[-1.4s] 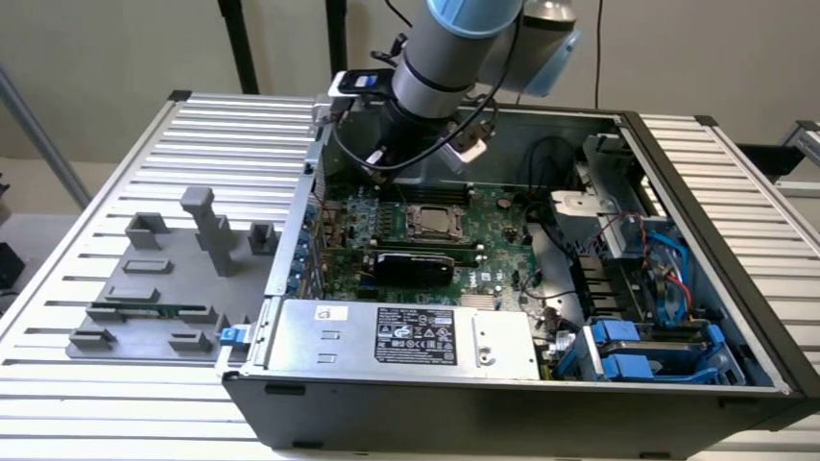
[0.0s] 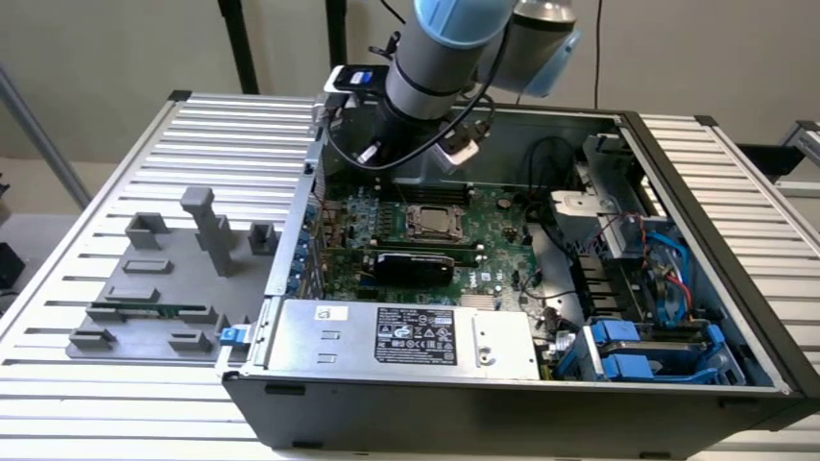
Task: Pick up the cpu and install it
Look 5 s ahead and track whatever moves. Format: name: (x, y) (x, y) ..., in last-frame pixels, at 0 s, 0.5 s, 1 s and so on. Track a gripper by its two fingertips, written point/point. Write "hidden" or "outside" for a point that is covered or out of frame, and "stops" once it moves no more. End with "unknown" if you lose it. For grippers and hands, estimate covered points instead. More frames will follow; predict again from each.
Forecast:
metal CPU socket lever: (398, 191) (401, 190) (403, 190) (407, 189) (415, 189) (420, 191) stops
gripper: (381, 176)/(381, 176) (382, 173)/(383, 173) (386, 173)/(387, 173) (395, 173)/(395, 173) (407, 173)/(407, 173) (414, 173)/(414, 173) (414, 174)/(415, 174) (416, 179)/(416, 178) (416, 182)/(416, 182) stops

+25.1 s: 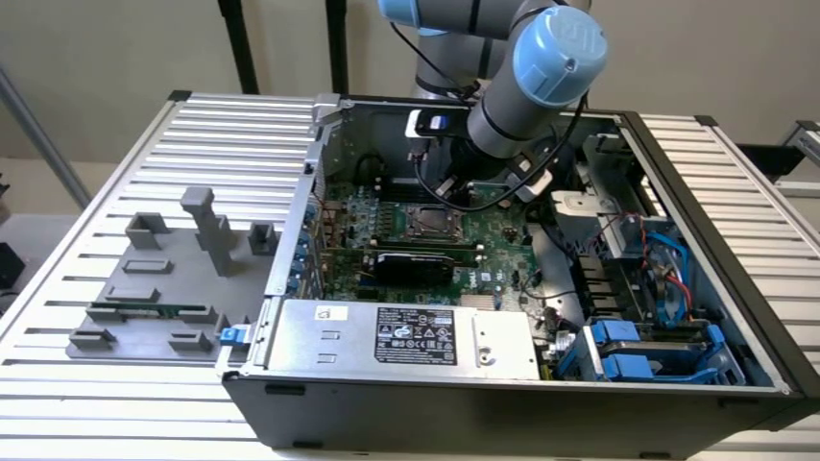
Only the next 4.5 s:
gripper: (443, 197)/(443, 197) (443, 197)/(443, 197) (443, 197)/(443, 197) (444, 197)/(444, 196) (445, 196)/(445, 196) (446, 199)/(446, 198) (447, 200)/(447, 200) (443, 204)/(443, 204) (437, 210)/(437, 210) (425, 215)/(425, 214)

